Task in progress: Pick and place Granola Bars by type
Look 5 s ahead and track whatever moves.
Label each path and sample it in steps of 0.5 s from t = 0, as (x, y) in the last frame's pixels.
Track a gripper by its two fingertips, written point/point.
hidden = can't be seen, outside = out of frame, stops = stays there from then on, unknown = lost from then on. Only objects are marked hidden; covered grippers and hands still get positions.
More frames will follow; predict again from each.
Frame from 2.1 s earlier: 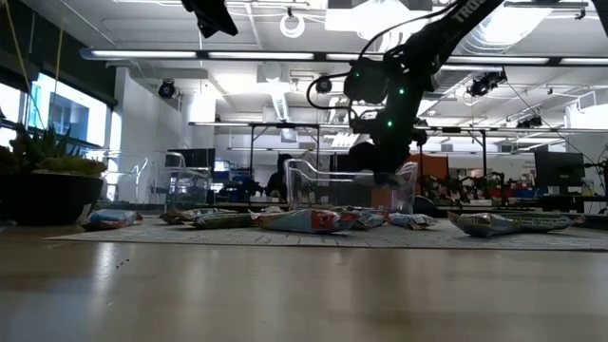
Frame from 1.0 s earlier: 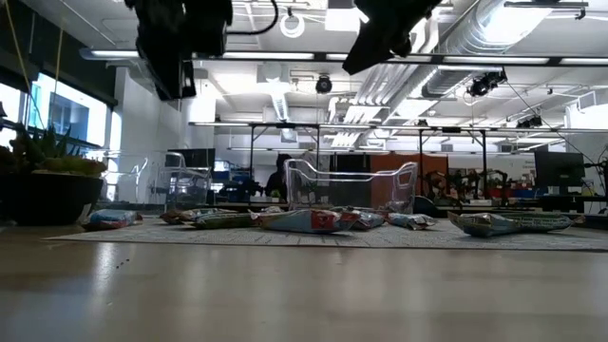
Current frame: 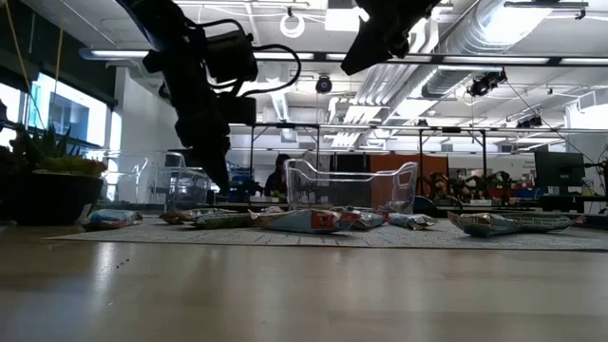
granola bar with brown wrapper ends: (193, 217) (193, 217) (193, 217) (200, 217) (201, 200) (185, 159) (171, 132) (164, 160) (157, 188) (157, 202) (163, 205)
green and blue granola bar: (224, 220) (224, 220) (224, 220) (229, 220) (236, 221) stops
pale blue and tan granola bar: (274, 215) (274, 215) (274, 215) (277, 215) (284, 215) stops
pale blue and brown granola bar: (411, 220) (411, 220) (411, 220) (415, 220) (422, 221) stops
blue and red granola bar: (306, 221) (306, 221) (306, 221) (311, 221) (319, 221) stops
blue and red granola bar: (358, 219) (358, 219) (358, 219) (362, 219) (367, 219) stops
blue and tan granola bar: (485, 224) (485, 224) (485, 224) (490, 224) (498, 224) stops
green and blue granola bar: (534, 222) (534, 222) (534, 222) (538, 222) (546, 222) stops
grey patterned mat: (334, 232) (334, 232) (334, 232) (339, 232) (346, 232) stops
robot's left gripper: (229, 191)/(228, 191) (228, 192)/(227, 192) (209, 206)/(212, 208) (221, 226)/(226, 226) (247, 205)/(249, 204) (223, 138)/(224, 140) (174, 139)/(177, 141) (163, 184)/(166, 185) (163, 198)/(166, 199) (167, 194)/(172, 197) (230, 159)/(231, 156)
robot's right gripper: (341, 69)/(346, 72) (348, 77)/(352, 79) (353, 81)/(356, 83) stops

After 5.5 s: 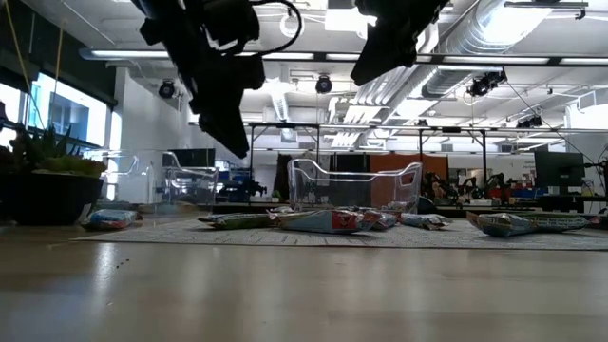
green and blue granola bar: (240, 221) (240, 221) (245, 216) (230, 202) (201, 182) (173, 162) (154, 180) (156, 196) (159, 202) stops
robot's left gripper: (244, 157)/(246, 152) (244, 198)/(251, 199) (239, 227)/(249, 229) (241, 224)/(244, 224) (196, 128)/(199, 129) (167, 150)/(171, 150) (154, 190)/(157, 191) (154, 203)/(159, 205) (193, 156)/(201, 152) (257, 133)/(260, 127) (267, 193)/(282, 191)

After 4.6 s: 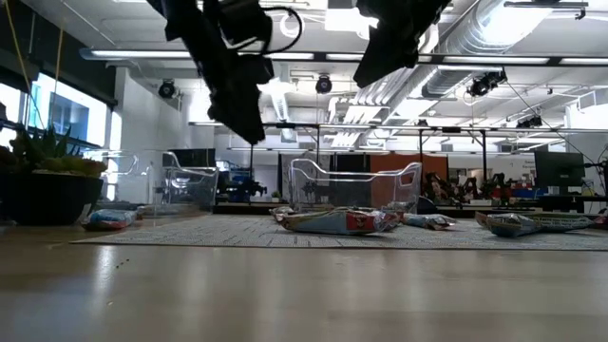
pale blue and tan granola bar: (290, 215) (290, 215) (288, 215) (263, 216) (249, 215) (249, 215) (252, 213) (258, 211) (258, 162) (200, 161) (154, 163)
robot's left gripper: (257, 144)/(263, 140) (273, 201)/(288, 198) (277, 212)/(293, 210) (265, 215)/(274, 216) (230, 201)/(239, 201) (238, 204)/(251, 207) (235, 220)/(249, 222) (245, 220)/(253, 221) (244, 170)/(247, 170) (164, 122)/(167, 122) (149, 177)/(153, 177)

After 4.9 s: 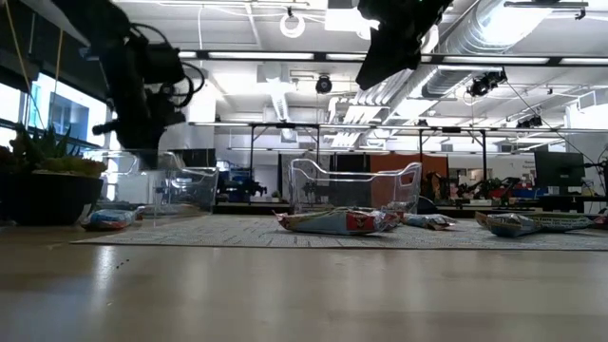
pale blue and tan granola bar: (157, 160) (149, 175) (150, 194) (160, 198) stops
robot's left gripper: (150, 169)/(154, 168) (143, 181)/(147, 182) (137, 198)/(140, 199) (151, 190)/(158, 191) (200, 128)/(207, 124) (198, 144)/(205, 139) (193, 149)/(200, 145) stops
robot's right gripper: (357, 84)/(361, 88) (357, 84)/(361, 88) (357, 84)/(361, 88) (357, 84)/(361, 88) (366, 92)/(372, 95) (413, 149)/(419, 148) (417, 176)/(428, 174) (428, 170)/(441, 167) (413, 209)/(437, 207) (420, 224)/(448, 221) (431, 224)/(447, 221)

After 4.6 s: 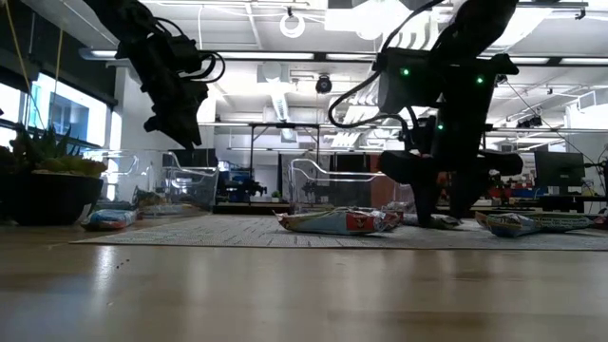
pale blue and brown granola bar: (431, 221) (425, 214) (418, 207) (382, 187) (301, 145) (223, 113) (186, 129) (180, 143) (173, 138) (174, 141) (167, 139)
robot's left gripper: (193, 149)/(200, 145) (193, 149)/(200, 145) (193, 149)/(200, 145) (192, 150)/(199, 145) (198, 145)/(205, 141) (212, 81)/(219, 78) (210, 73)/(217, 71) (211, 73)/(218, 70) (209, 75)/(216, 72) stops
robot's right gripper: (423, 223)/(450, 220) (432, 225)/(446, 222) (423, 227)/(433, 226) (362, 147)/(369, 151) (281, 82)/(286, 89) (220, 116)/(227, 120) (172, 123)/(179, 126) (182, 140)/(189, 143) (171, 144)/(177, 148) (178, 151)/(185, 155) (178, 143)/(184, 142)

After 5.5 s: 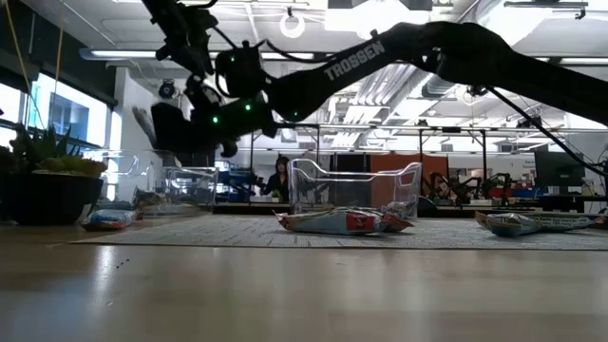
pale blue and brown granola bar: (155, 137) (128, 203) (128, 209) stops
robot's right gripper: (157, 142)/(164, 143) (153, 139)/(166, 142) (225, 56)/(232, 62) (360, 48)/(359, 54) (482, 135)/(464, 140) (501, 196)/(480, 196) (497, 206)/(477, 205) (487, 209)/(466, 207) (506, 202)/(485, 202) (507, 203)/(486, 202) (541, 195)/(518, 196)

